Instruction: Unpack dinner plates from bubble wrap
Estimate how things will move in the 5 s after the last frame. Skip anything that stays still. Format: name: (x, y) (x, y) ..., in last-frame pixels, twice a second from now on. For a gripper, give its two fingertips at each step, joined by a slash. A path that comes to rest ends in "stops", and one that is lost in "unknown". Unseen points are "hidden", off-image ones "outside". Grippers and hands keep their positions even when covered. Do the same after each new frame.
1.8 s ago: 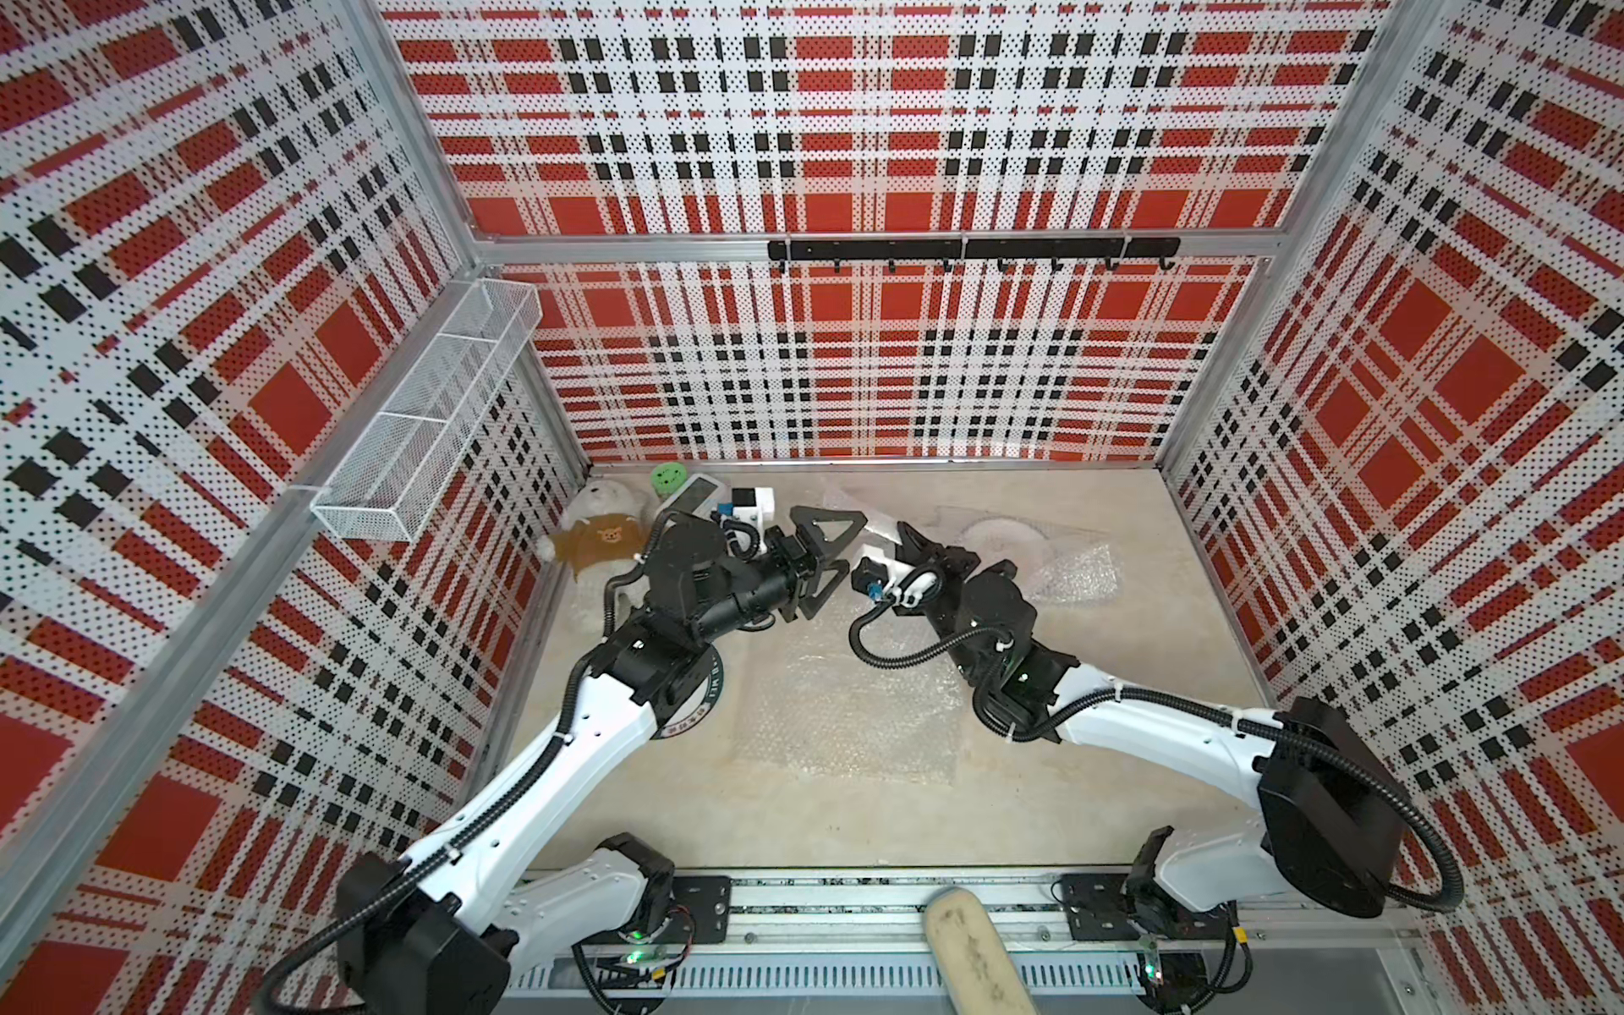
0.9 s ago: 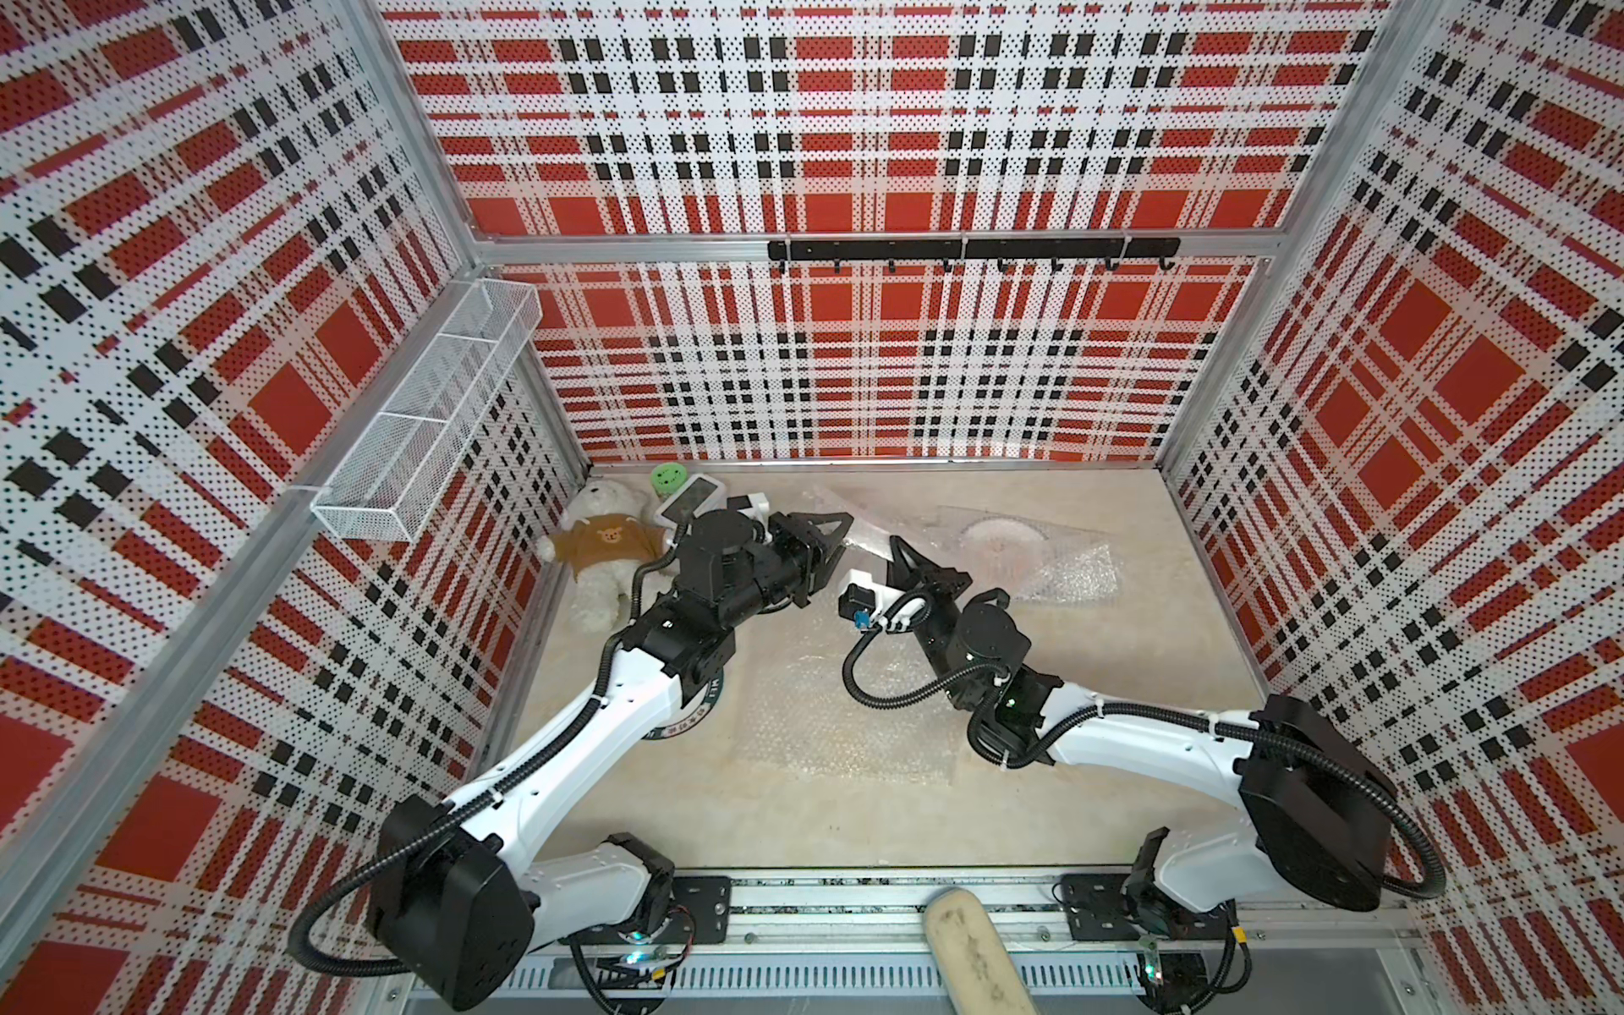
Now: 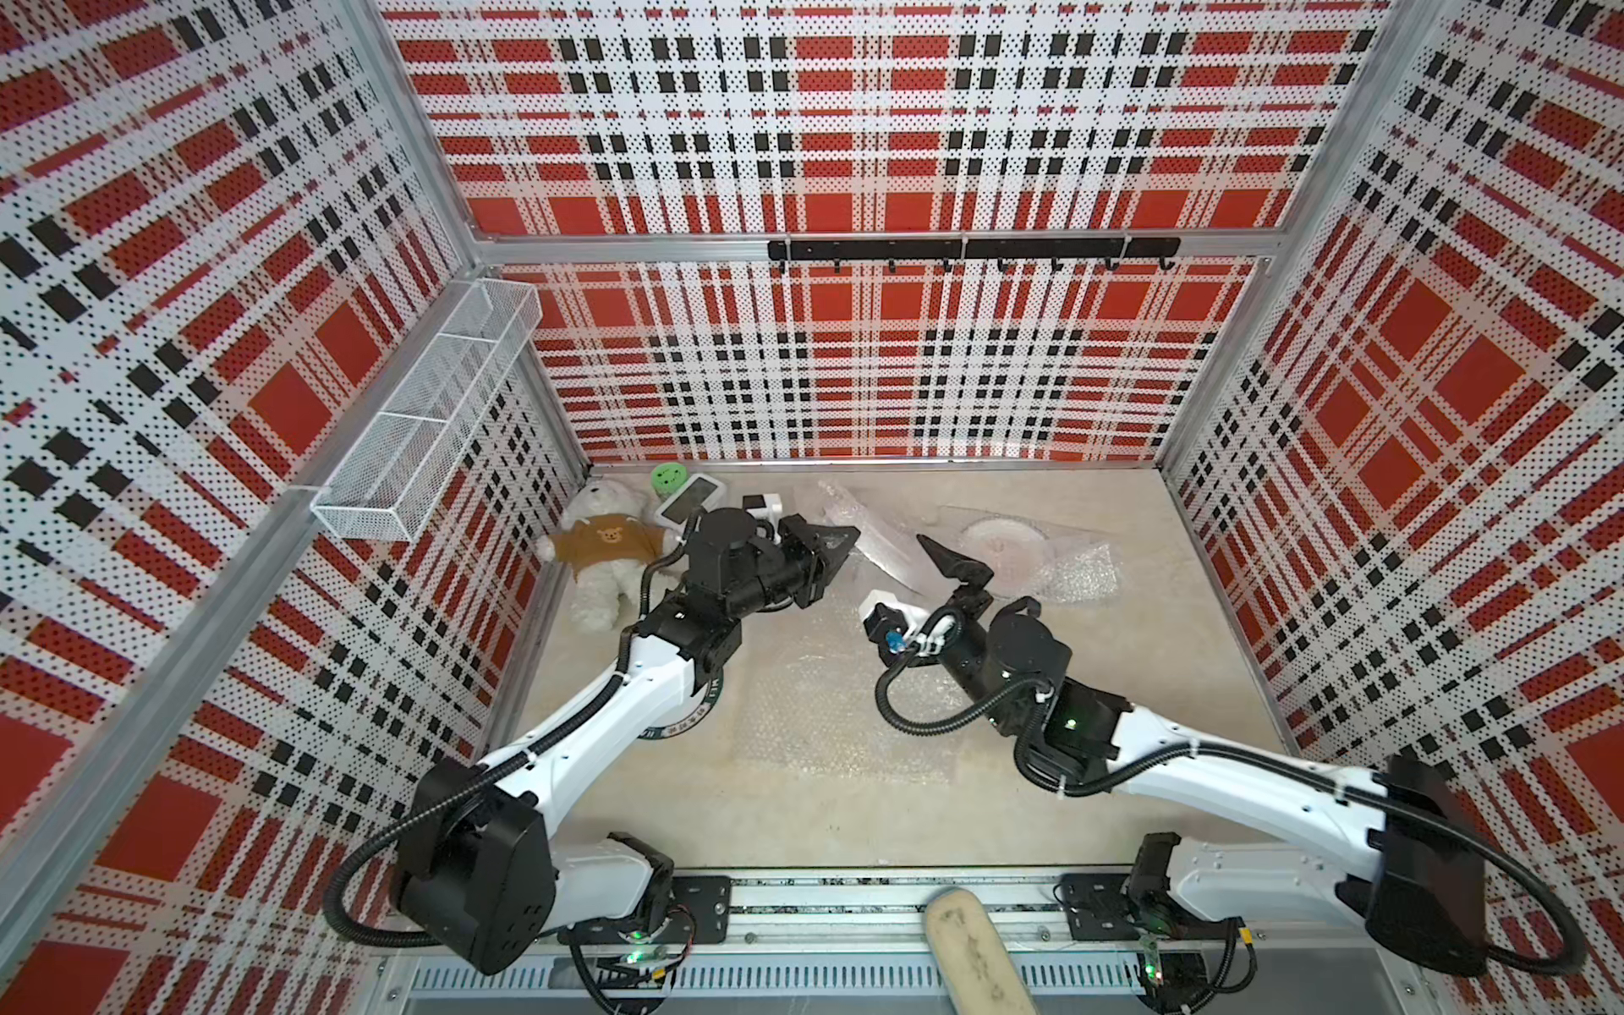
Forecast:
white plate in bubble wrap: (878, 546) (931, 612) (949, 675) (928, 686) (910, 695) stops
robot's left gripper: (856, 536)/(857, 531) (902, 601)/(903, 598) (917, 647)/(918, 644) (894, 660)/(897, 653) (851, 680)/(863, 656) (813, 667)/(831, 643) (899, 696)/(915, 691) (904, 708)/(912, 705) (896, 712)/(903, 709) (891, 713)/(897, 712) (897, 700)/(904, 698)
robot's right gripper: (870, 601)/(914, 540) (951, 562)/(1020, 520) (972, 589)/(1037, 566) (954, 616)/(1014, 594) (948, 639)/(1006, 618) (960, 647)/(1016, 631) (965, 678)/(999, 670) (960, 669)/(980, 664) (968, 669)/(969, 668) (981, 658)/(982, 658) (972, 646)/(992, 646)

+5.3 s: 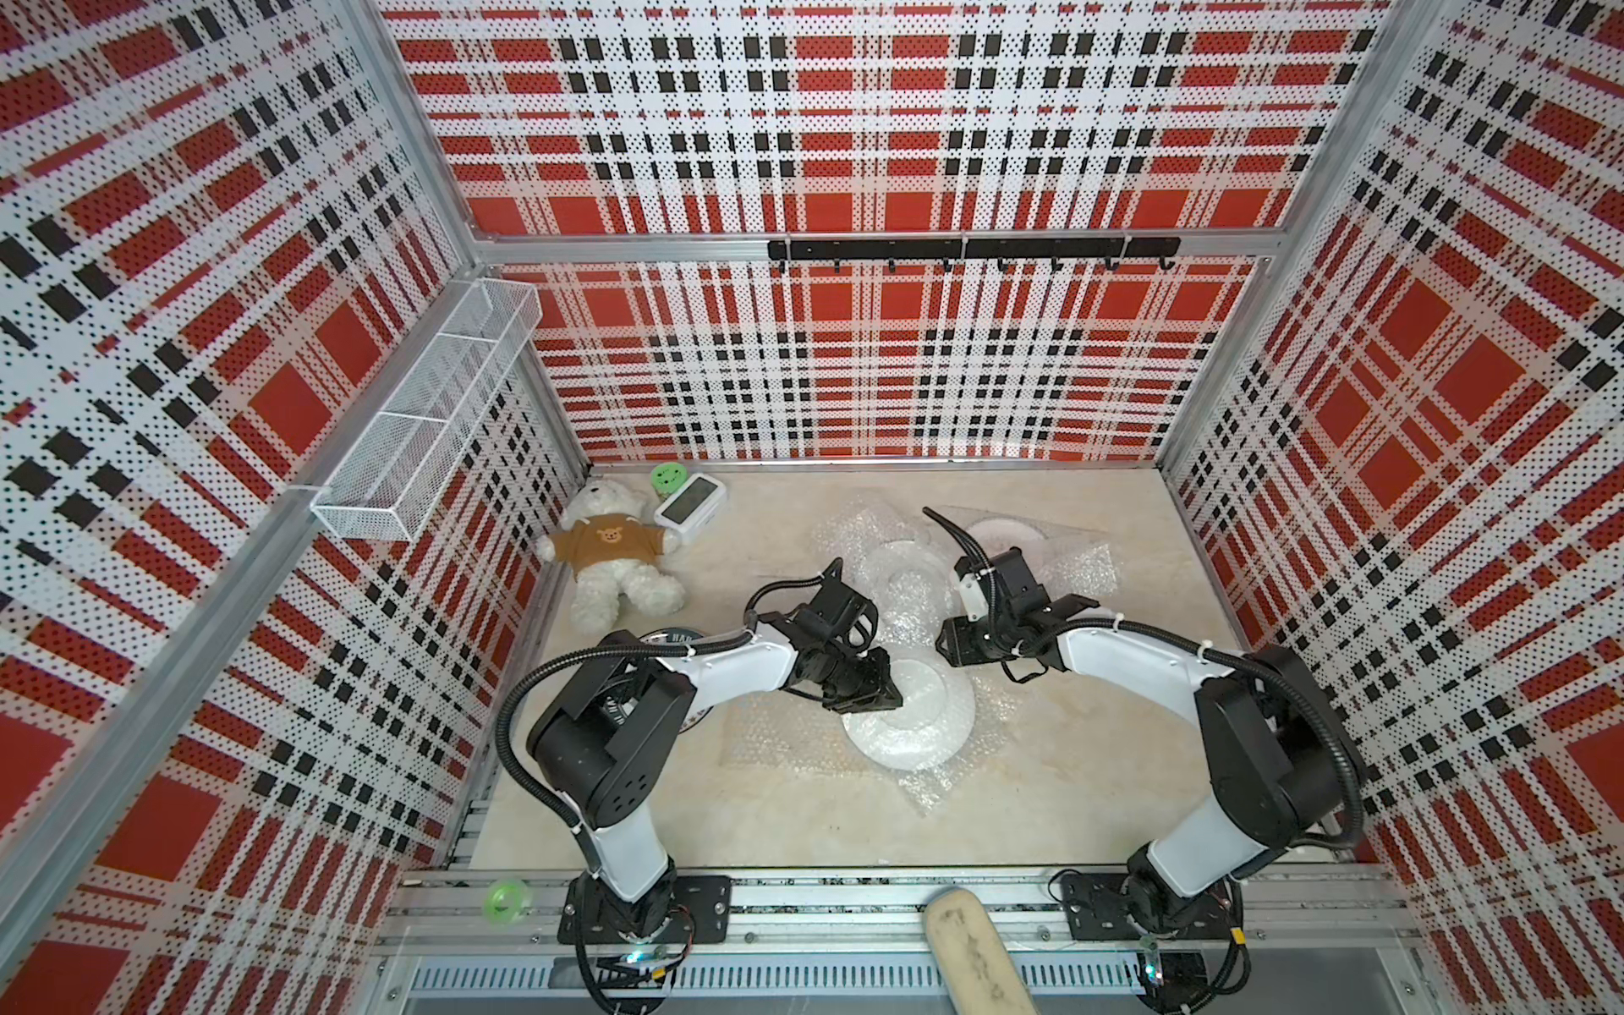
robot's left gripper: (897, 705)/(904, 703) (889, 713)/(896, 711) (888, 713)/(894, 712) (886, 711)/(900, 707) (847, 740)/(856, 737) (844, 708)/(847, 707) (847, 645)/(850, 644) (895, 692)/(899, 692) (881, 714)/(885, 713) stops
robot's right gripper: (938, 645)/(964, 642) (937, 654)/(955, 652) (951, 653)/(952, 652) (963, 634)/(981, 633) (980, 659)/(991, 659) (977, 692)/(985, 692) (953, 716)/(964, 717) (949, 681)/(973, 679) (951, 705)/(970, 703) (947, 694)/(949, 694) (952, 668)/(953, 668)

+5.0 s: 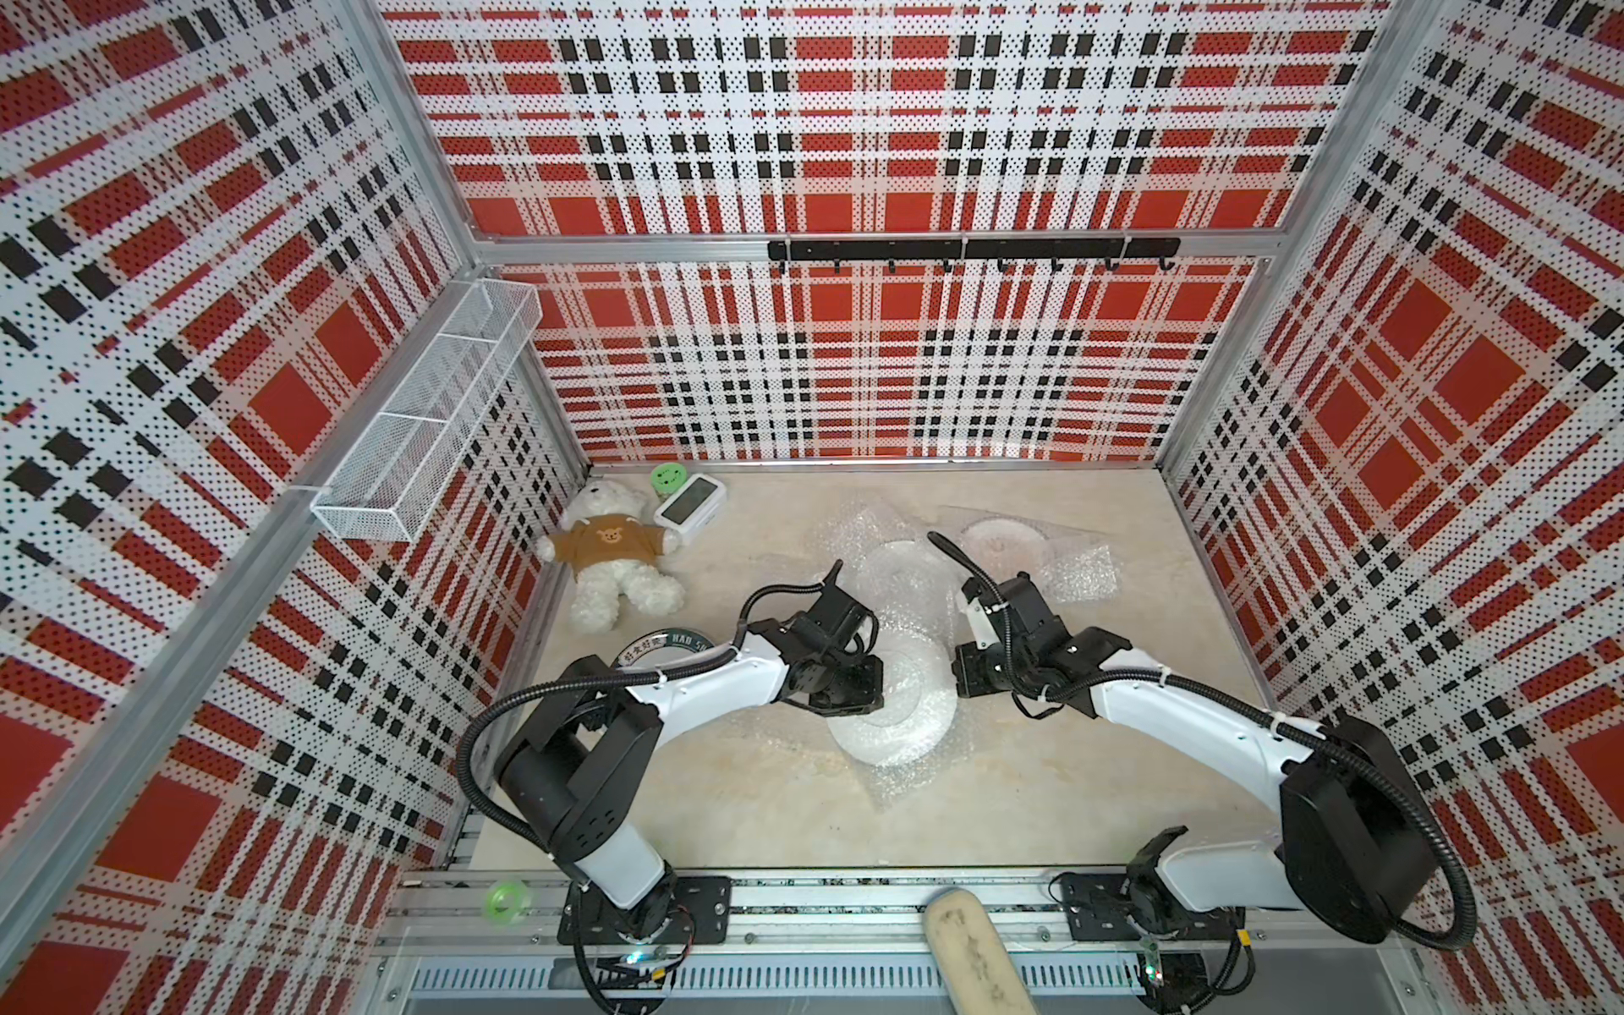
clear bubble wrap sheet: (837, 695) (835, 650) (832, 613) (832, 609) (832, 609) (832, 609) (850, 604) stops
robot's left gripper: (877, 703)/(881, 703) (864, 709)/(869, 708) (831, 744)/(870, 741) (842, 765)/(873, 754) (856, 769)/(878, 759) (869, 762)/(870, 761) (838, 736)/(840, 735) (804, 709)/(825, 701) (869, 686)/(887, 683) stops
robot's right gripper: (952, 668)/(953, 668) (958, 666)/(959, 666) (960, 681)/(961, 681) (958, 684)/(959, 685) (958, 684)/(959, 684) (961, 690)/(962, 690) (957, 693)/(979, 694) (935, 684)/(959, 683) (934, 688)/(948, 687) stops

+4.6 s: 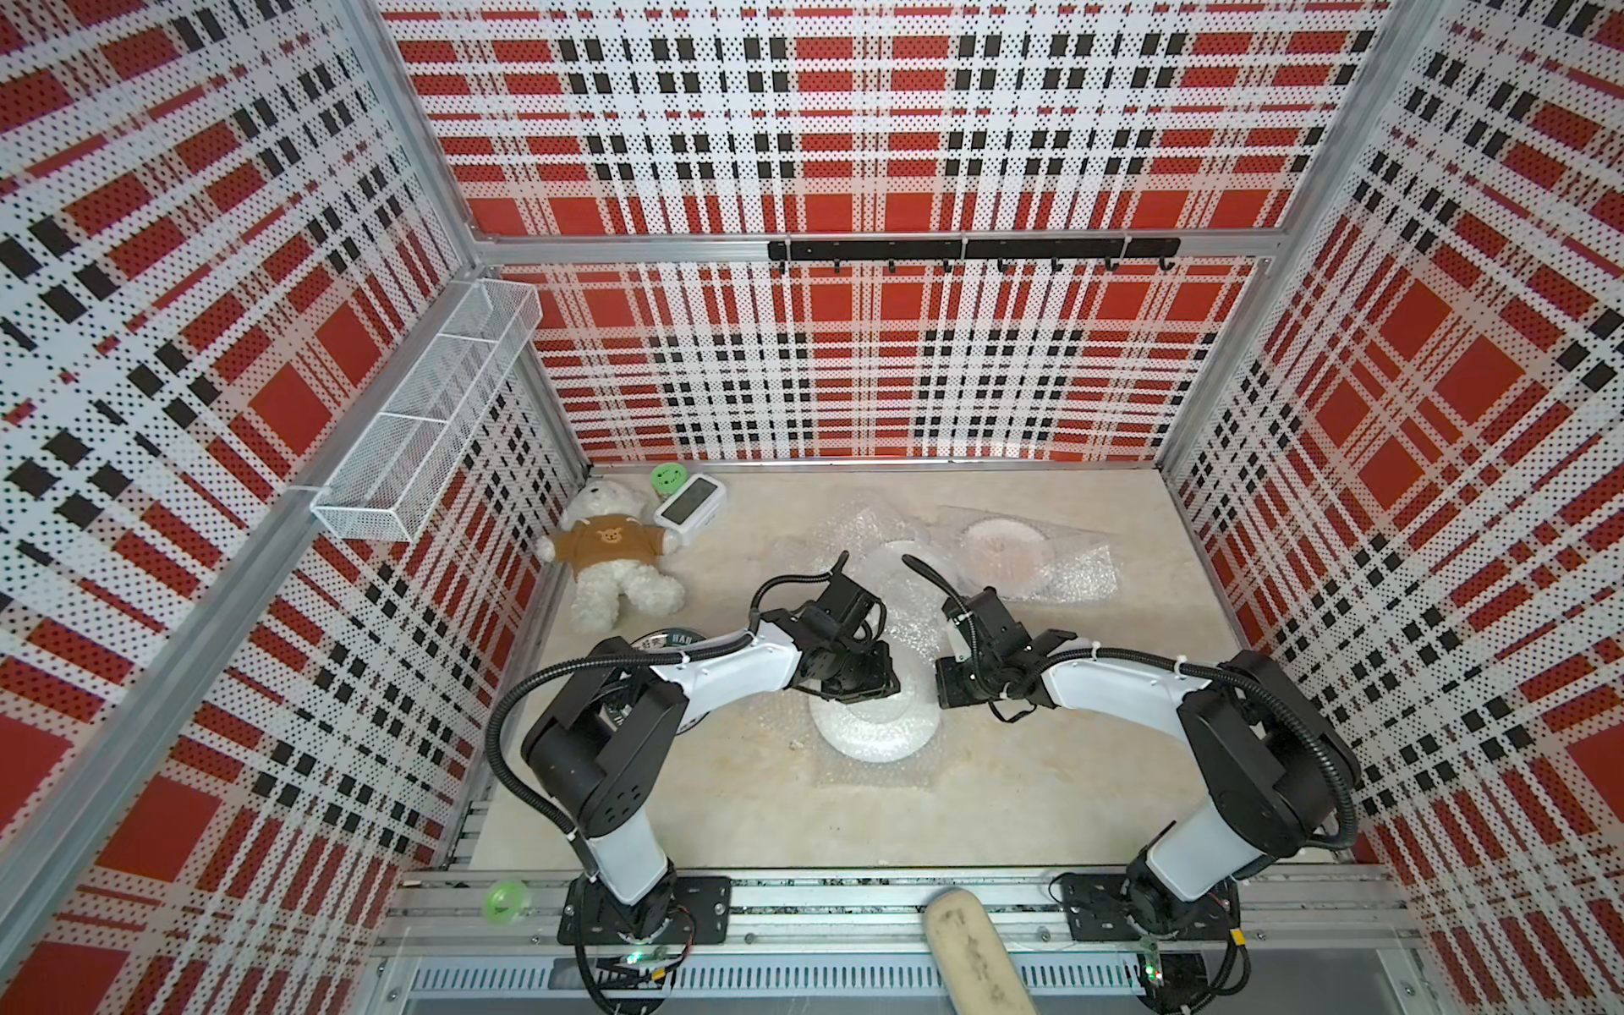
robot's right gripper: (938, 688)/(939, 688) (942, 684)/(943, 684) (935, 696)/(950, 694) (940, 706)/(950, 704) (946, 704)/(947, 704) (951, 698)/(952, 698) (958, 695)/(959, 695) (966, 686)/(975, 687) (939, 655)/(957, 656) stops

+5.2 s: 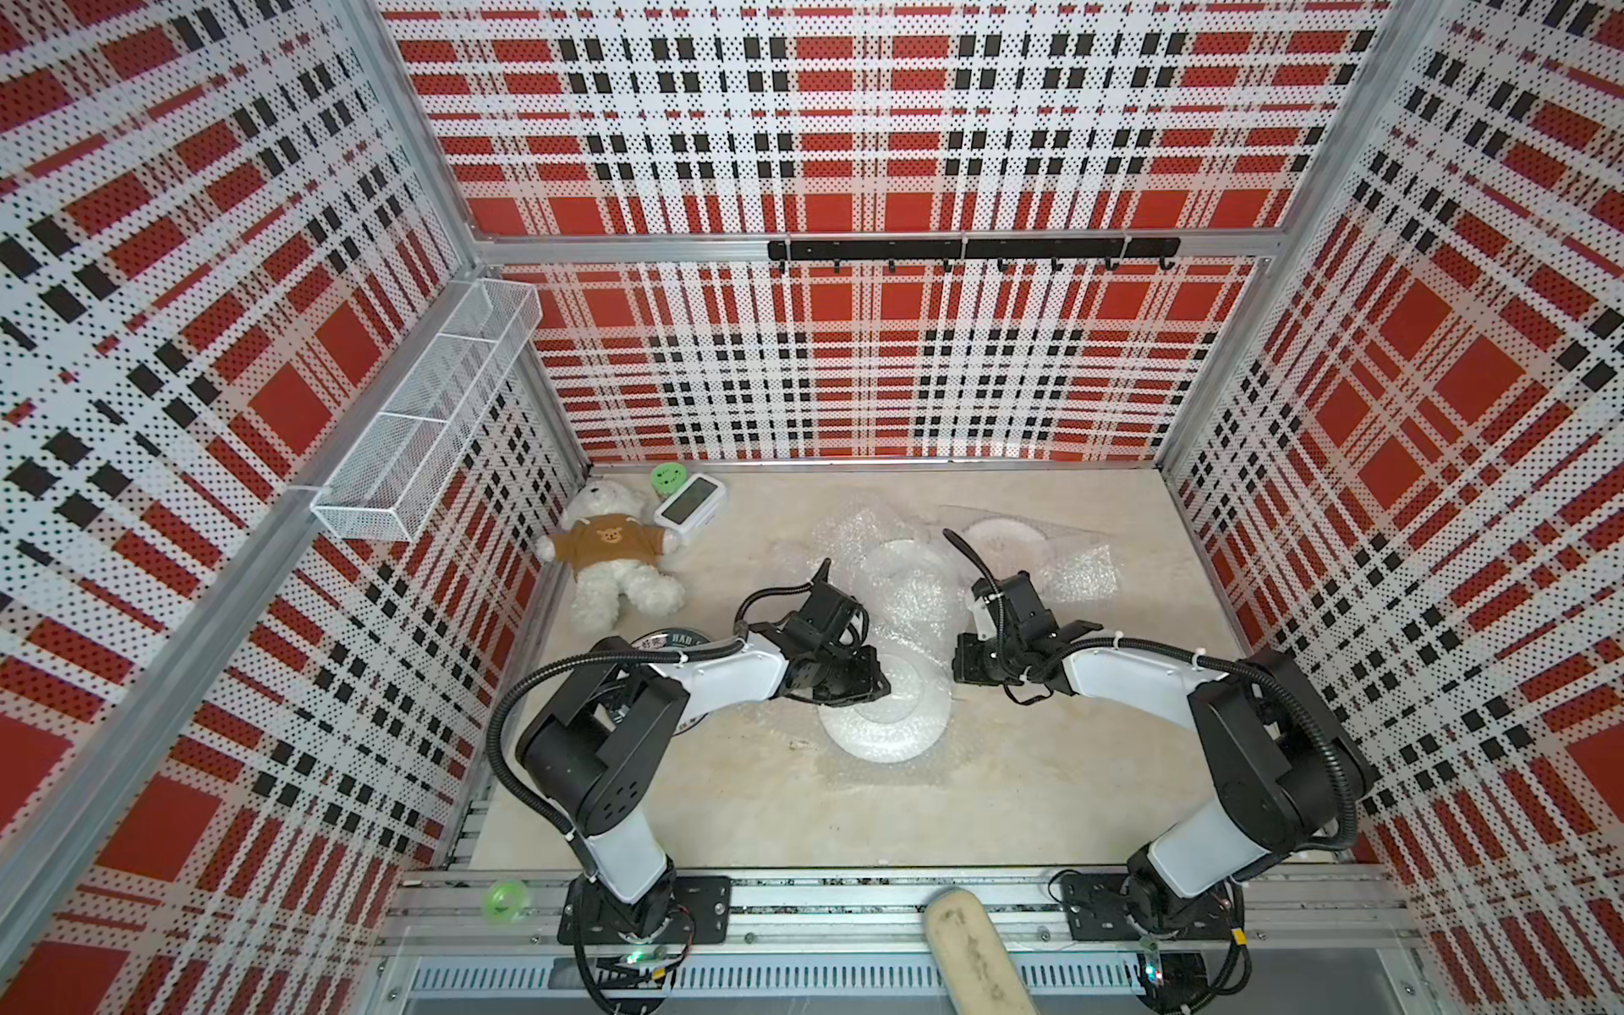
robot's right gripper: (954, 664)/(956, 664) (956, 663)/(964, 664) (939, 682)/(953, 683) (946, 686)/(951, 686) (949, 687)/(950, 687) (959, 683)/(960, 684) (958, 687)/(968, 689) (945, 694)/(954, 695) (948, 692)/(949, 693) (964, 695)/(964, 695) (950, 686)/(964, 686)

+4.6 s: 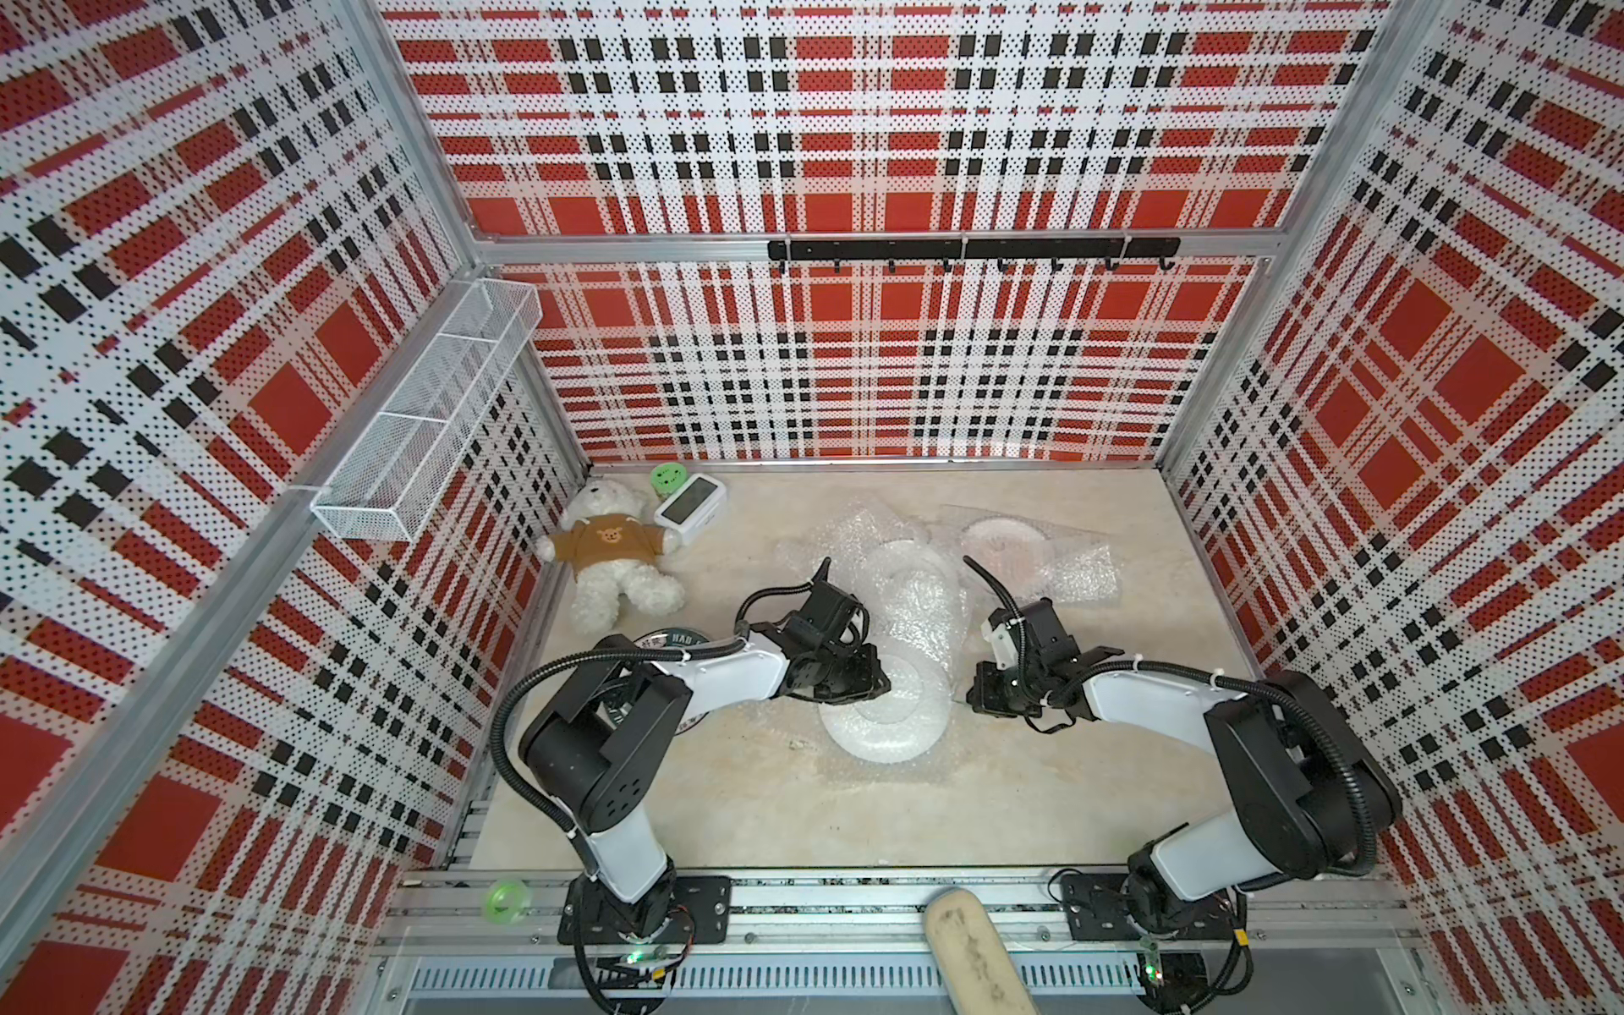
robot's left gripper: (876, 692)/(886, 690) (877, 691)/(887, 690) (877, 691)/(887, 689) (876, 691)/(886, 690) (876, 692)/(886, 690) (876, 690)/(886, 689) (873, 688)/(882, 686) (866, 694)/(878, 691) (855, 712)/(890, 714) (881, 721)/(935, 752) (942, 731)/(979, 757)

